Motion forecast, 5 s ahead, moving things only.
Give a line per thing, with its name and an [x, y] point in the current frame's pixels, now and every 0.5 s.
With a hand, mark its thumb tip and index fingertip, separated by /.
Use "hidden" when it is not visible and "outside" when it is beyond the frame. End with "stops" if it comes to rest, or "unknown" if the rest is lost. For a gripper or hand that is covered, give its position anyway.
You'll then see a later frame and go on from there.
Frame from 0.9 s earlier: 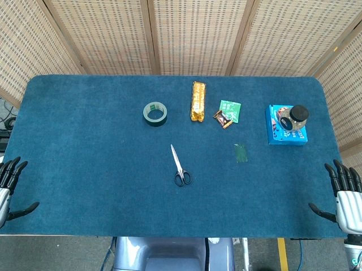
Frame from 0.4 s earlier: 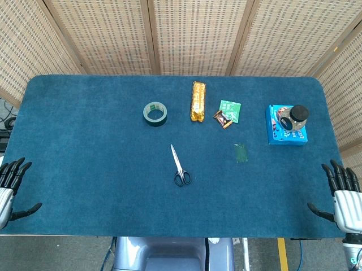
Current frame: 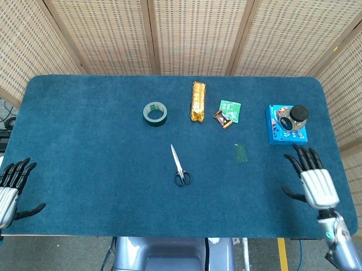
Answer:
right robot hand: [283, 187]/[284, 155] [244, 164]/[240, 143] [240, 166]/[235, 148] [239, 165]/[233, 149] [239, 162]/[233, 147] [240, 157]/[235, 143] [244, 150]/[240, 137] [240, 158]/[237, 143] [239, 158]/[237, 145] [238, 156]/[235, 142] [239, 155]/[237, 143]

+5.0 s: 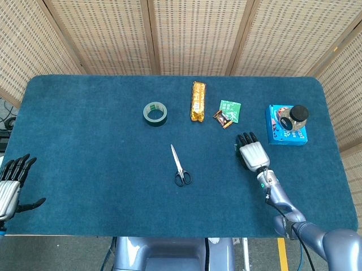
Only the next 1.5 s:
green tape strip: [241, 153] [241, 152] [241, 148] [247, 125]
right robot hand: [239, 155]/[237, 143] [240, 154]/[239, 143] [244, 147]/[242, 137] [252, 124]/[253, 116]

